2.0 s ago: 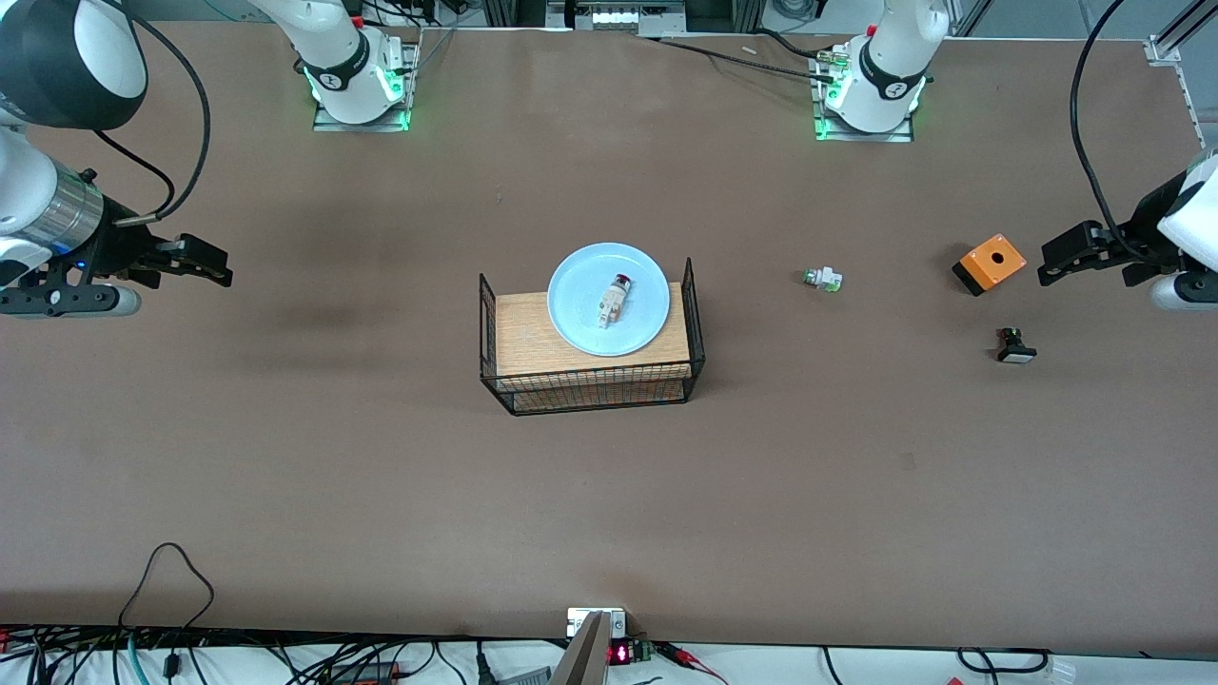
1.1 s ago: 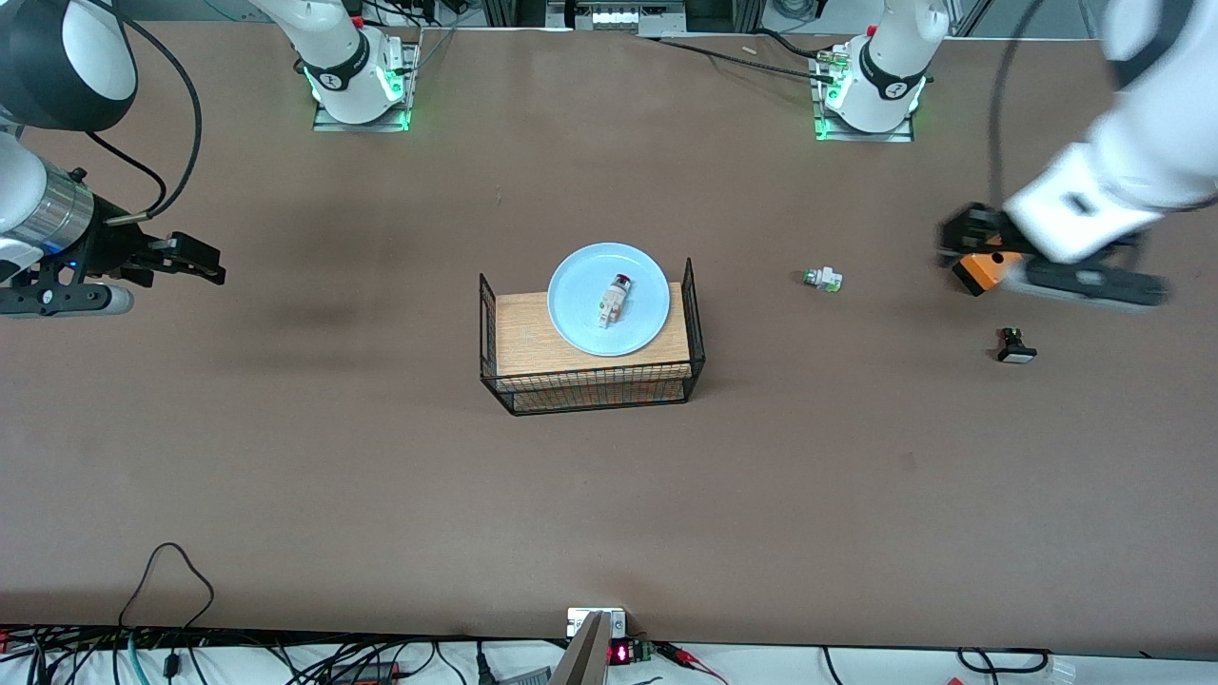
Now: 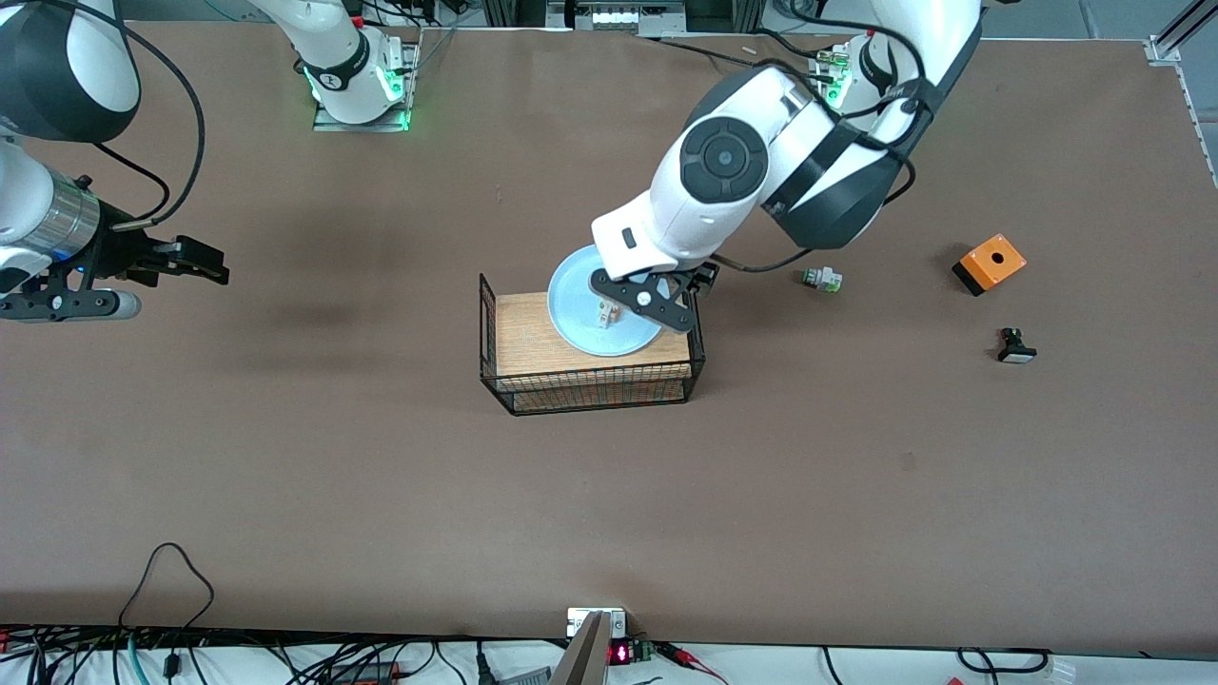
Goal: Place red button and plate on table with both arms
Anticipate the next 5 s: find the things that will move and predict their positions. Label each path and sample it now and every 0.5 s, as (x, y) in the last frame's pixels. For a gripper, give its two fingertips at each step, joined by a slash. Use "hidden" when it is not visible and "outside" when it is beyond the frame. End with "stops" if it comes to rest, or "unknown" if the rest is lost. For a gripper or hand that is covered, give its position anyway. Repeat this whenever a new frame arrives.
red button with white body: (615, 299) (615, 299) (615, 299) (615, 299) (614, 298) (613, 297) hidden (852, 334) (970, 343) (1020, 332) (1037, 327)
robot's left gripper: (618, 258)/(675, 286) (602, 271)/(655, 300) (587, 276)/(638, 305) (584, 285)/(632, 315) (596, 296)/(622, 313) (603, 305)/(621, 316) (690, 289)/(714, 299) (841, 329)/(869, 333) (978, 343)/(1005, 345) (1008, 330)/(1035, 332) (1032, 314)/(1059, 315)
robot's right gripper: (158, 280)/(223, 278) (157, 280)/(222, 278) (232, 273)/(286, 267) (314, 279)/(363, 271) (350, 292)/(401, 283) (408, 298)/(462, 292) (433, 287)/(489, 289) (486, 278)/(544, 284) (524, 278)/(581, 286) (535, 285)/(592, 291) (557, 288)/(612, 289)

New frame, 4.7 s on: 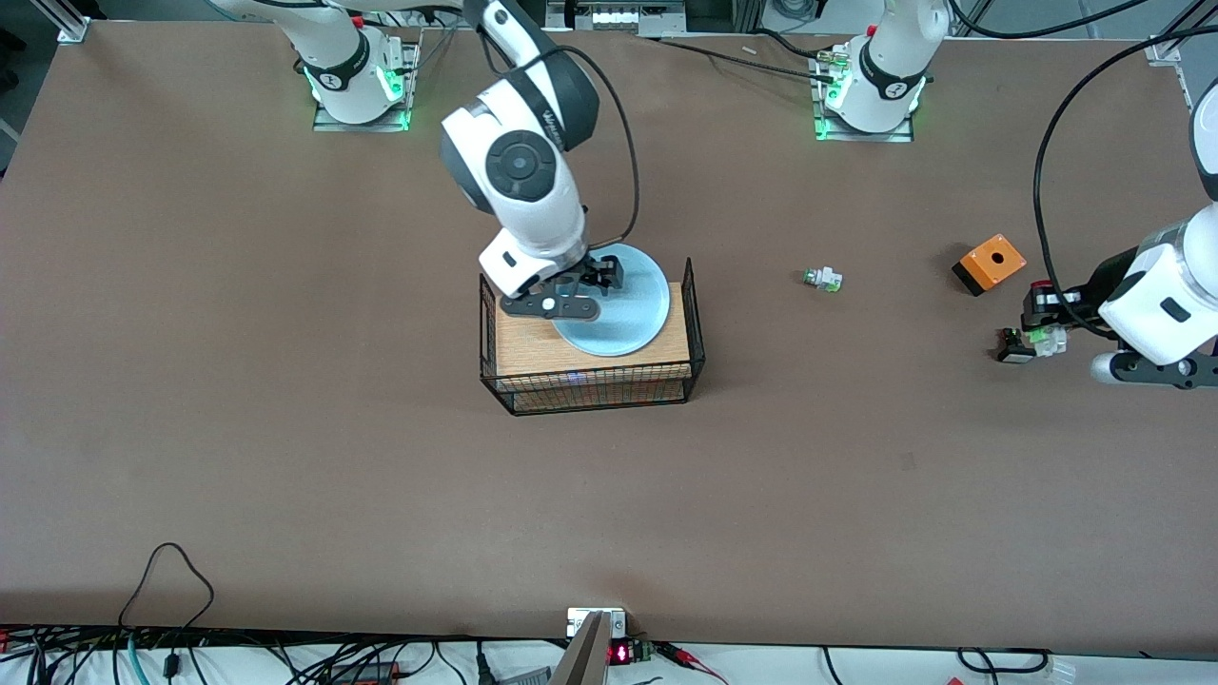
red button with white body: (1045, 327) (1029, 327) (1013, 327) (987, 326) (956, 336) (929, 352) (917, 352) (906, 352) stops
robot's left gripper: (1025, 323)/(1053, 325) (1027, 312)/(1055, 313) (996, 318)/(1021, 320) (975, 319)/(997, 321) (944, 327)/(965, 329) (916, 353)/(935, 355) (900, 359)/(918, 361) (887, 355)/(915, 358) (903, 359)/(957, 365) (955, 359)/(1021, 366) (1007, 339)/(1082, 343)
robot's right gripper: (546, 287)/(602, 291) (551, 294)/(607, 294) (528, 304)/(583, 309) (541, 296)/(596, 300) (545, 295)/(600, 298) (542, 294)/(597, 295) (505, 313)/(561, 310) (505, 320)/(559, 317) (514, 321)/(568, 318) (531, 323)/(582, 318) (539, 322)/(572, 318)

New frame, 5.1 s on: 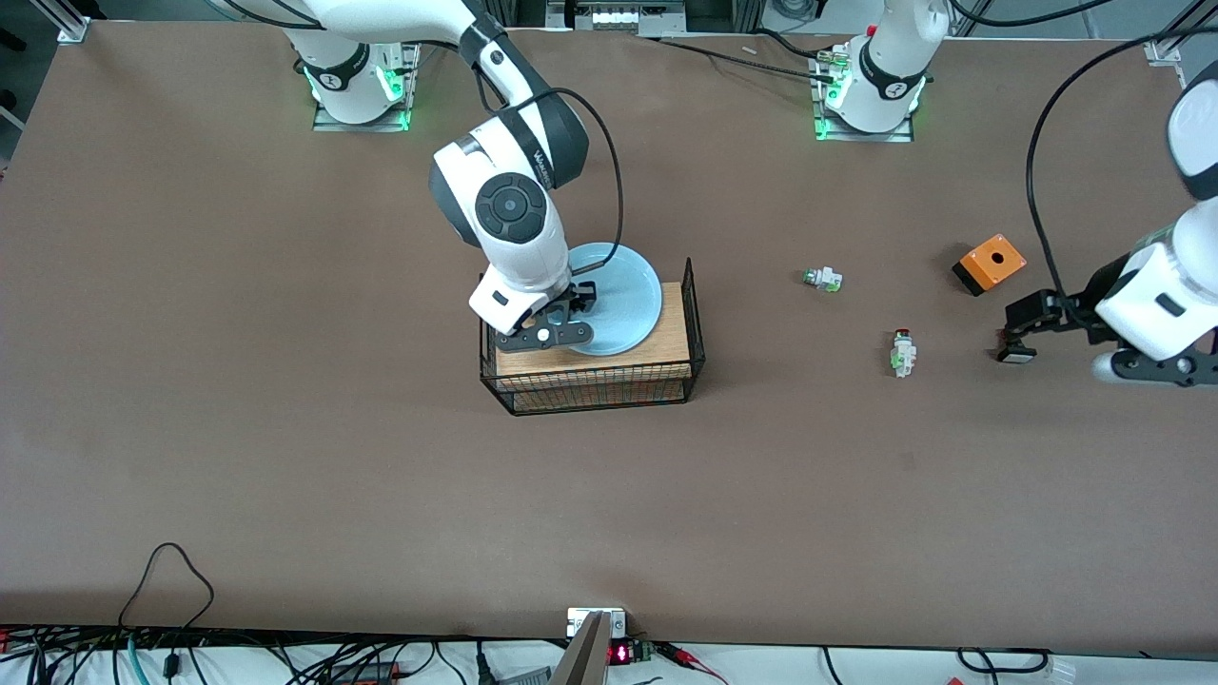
light blue plate: (603, 299) (600, 300) (585, 291) (576, 279) (550, 248) (447, 226) (334, 260) (285, 301) (289, 326) (300, 340) (310, 353)
robot's left gripper: (1010, 334)/(1086, 338) (1034, 287)/(1117, 289) (1031, 274)/(1111, 275) stops
robot's right gripper: (540, 319)/(567, 316) (543, 306)/(549, 306) (524, 293)/(529, 293) (513, 275)/(518, 275) (501, 243)/(507, 242) (379, 235)/(384, 234) (258, 282)/(262, 280) (233, 332)/(236, 329) (252, 361)/(255, 358) (269, 376)/(271, 374) (273, 380)/(275, 378)

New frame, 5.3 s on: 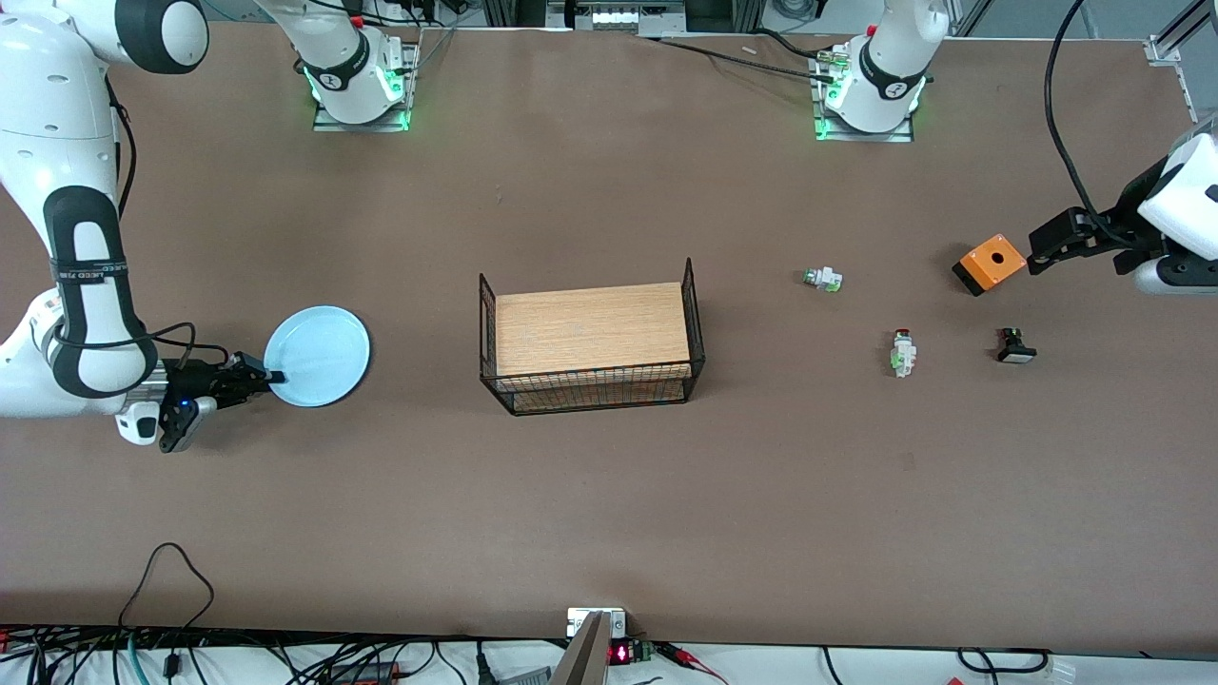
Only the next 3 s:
robot's right gripper: (276, 385)/(282, 377) (267, 399)/(281, 380) (226, 417)/(249, 383) (182, 403)/(217, 381) (163, 358)/(225, 347) (146, 315)/(220, 305) (146, 262)/(216, 250)

